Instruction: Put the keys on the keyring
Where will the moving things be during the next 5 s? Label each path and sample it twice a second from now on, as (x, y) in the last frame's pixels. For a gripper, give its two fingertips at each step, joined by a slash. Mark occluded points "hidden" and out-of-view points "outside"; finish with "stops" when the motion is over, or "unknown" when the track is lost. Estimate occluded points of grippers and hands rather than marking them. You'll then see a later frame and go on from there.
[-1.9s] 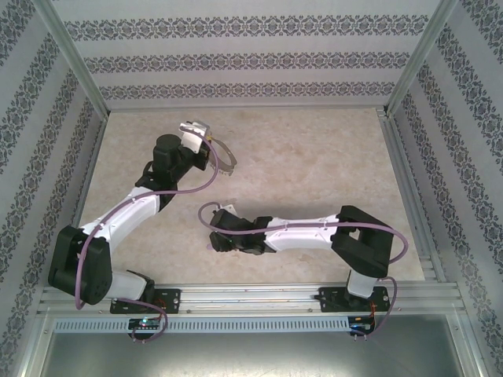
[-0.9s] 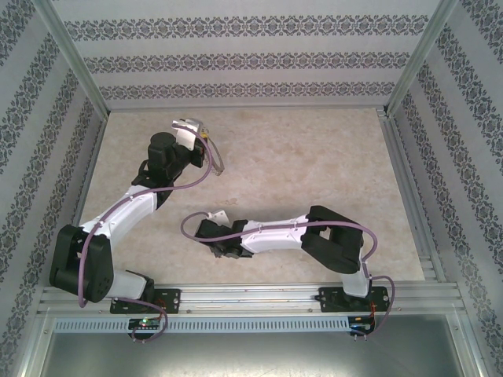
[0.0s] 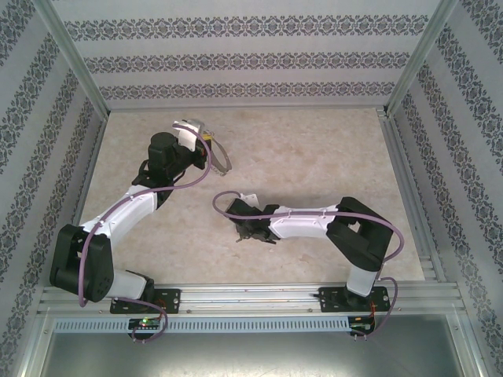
large metal keyring with small rings: (219, 154) (222, 155) (223, 156) (222, 156) (221, 155) (223, 155) (226, 156) (234, 160) (252, 180) (263, 198) (269, 195)
key with purple tag: (240, 236) (241, 232) (242, 238) (242, 238) (242, 238) (247, 231) hidden (270, 209) (285, 191) (283, 181) (279, 179)
robot's left gripper: (210, 138)/(210, 138) (212, 137)/(212, 137) (212, 136)/(213, 136) (213, 137)/(213, 137) (214, 138)/(214, 138) (215, 137)/(215, 137) (217, 137)/(217, 137) (226, 142)/(226, 142) (251, 164)/(252, 164) (261, 180)/(261, 180) (266, 180)/(266, 180)
robot's right gripper: (245, 224)/(253, 222) (251, 228)/(257, 227) (247, 227)/(253, 226) (248, 230)/(254, 229) (248, 232)/(251, 231) (251, 229)/(251, 229) (256, 220)/(257, 220) (269, 208)/(269, 208) (293, 183)/(293, 183) (287, 174)/(287, 174) (282, 174)/(282, 174)

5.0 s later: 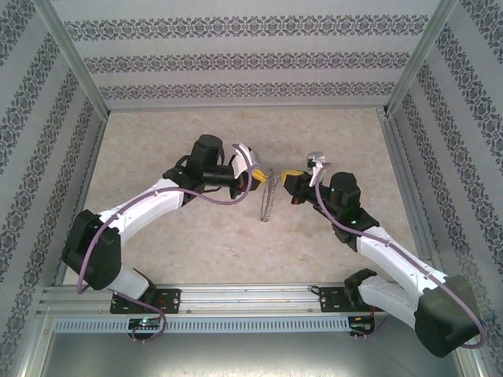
large metal keyring with small rings: (269, 195) (267, 193) (268, 193) (268, 193) (269, 192) (266, 194) (268, 193) (268, 194) (268, 193) (271, 191) (267, 183)
robot's left gripper: (266, 180)/(266, 180) (267, 181)/(267, 181) (266, 180)/(267, 180) (266, 180)/(266, 180) (266, 180)/(267, 180) (267, 179)/(267, 180) (267, 179)/(267, 180) (268, 177)/(268, 177) (268, 176)/(268, 176) (271, 175)/(271, 175) (267, 168)/(267, 168)
robot's right gripper: (282, 174)/(283, 174) (274, 179)/(275, 179) (278, 179)/(278, 178) (275, 180)/(276, 180) (273, 180)/(274, 180) (273, 178)/(273, 178) (277, 174)/(278, 174) (276, 178)/(276, 178) (278, 177)/(281, 175) (283, 176)/(289, 174) (279, 172)/(285, 170)

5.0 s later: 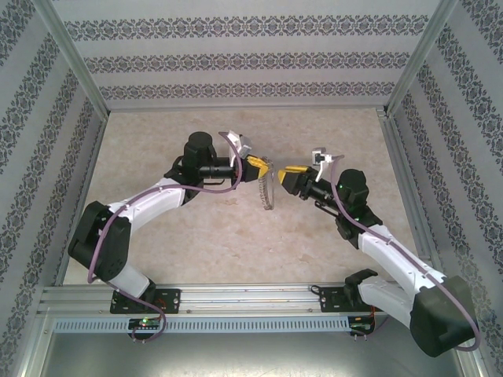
large metal keyring with small rings: (267, 183) (263, 178) (263, 180) (261, 176) (257, 177) (264, 184) (260, 182) stops
key with purple tag: (276, 174) (270, 167) (265, 163) (263, 163) (261, 163) (267, 166) (263, 163) stops
robot's left gripper: (267, 168)/(267, 168) (261, 160)/(261, 160) (260, 160)/(260, 160) (260, 159)/(260, 160) (259, 160)/(259, 160) (251, 150)/(252, 155) (252, 147)/(254, 153) (254, 155)/(255, 160) (257, 156)/(257, 161) stops
robot's right gripper: (279, 172)/(285, 169) (273, 162)/(276, 160) (266, 159)/(268, 156) (265, 158)/(266, 157) (264, 158)/(264, 158) (269, 161)/(269, 161) (265, 158)/(265, 158) stops

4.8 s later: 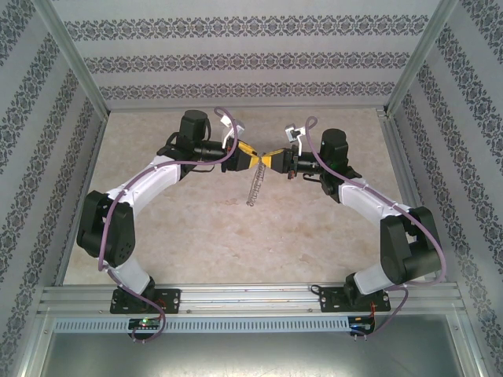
large metal keyring with small rings: (257, 179) (258, 178) (260, 178) (261, 178) (259, 172) (255, 172) (251, 173) (254, 174) (259, 173) (259, 170) (255, 166)
key with purple tag: (262, 163) (263, 163) (265, 163) (264, 166) (260, 168) (257, 169) (253, 170) (259, 169) (260, 165) (261, 162) (260, 158)
robot's left gripper: (257, 155)/(258, 160) (260, 159)/(261, 162) (261, 159)/(261, 159) (261, 160)/(261, 160) (261, 157)/(261, 158) (261, 156)/(261, 156) (261, 157)/(261, 157) (261, 154)/(261, 154) (261, 152)/(261, 152) (258, 148)/(258, 148) (254, 147)/(254, 147)
robot's right gripper: (263, 159)/(263, 159) (263, 159)/(263, 159) (264, 157)/(265, 155) (268, 161)/(270, 158) (262, 165)/(265, 163) (263, 165)/(263, 165) (259, 167)/(259, 167) (261, 172)/(263, 170) (271, 172)/(279, 165) (289, 157)/(308, 158) (280, 149)/(288, 149)

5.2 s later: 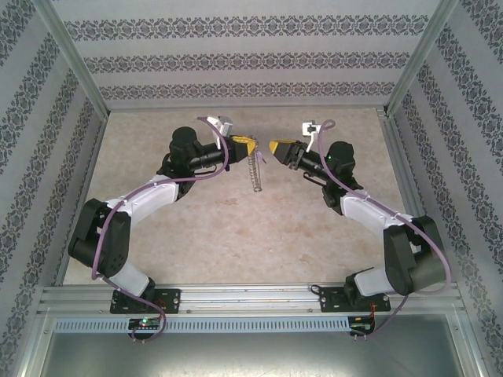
robot's left gripper: (254, 143)/(254, 144) (255, 142)/(255, 142) (255, 142)/(255, 142) (255, 142)/(255, 142) (256, 137)/(258, 140) (255, 131)/(258, 136) (257, 140)/(260, 144) stops
robot's right gripper: (271, 144)/(274, 143) (261, 144)/(263, 143) (258, 142)/(260, 141) (258, 141)/(258, 141) (262, 141)/(262, 140) stops

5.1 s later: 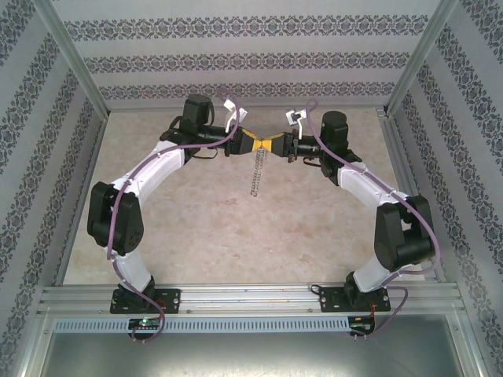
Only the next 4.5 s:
large metal keyring with small rings: (258, 167) (261, 167) (261, 167) (261, 165) (259, 163) (251, 161) (250, 158) (251, 158) stops
robot's right gripper: (263, 143)/(263, 143) (264, 142)/(265, 141) (273, 146)/(276, 144) (265, 152)/(268, 149) (265, 152)/(265, 152) (258, 154)/(258, 154) (254, 152)/(254, 152) (255, 161)/(256, 160) (271, 164)/(274, 161) (272, 143)/(276, 142)

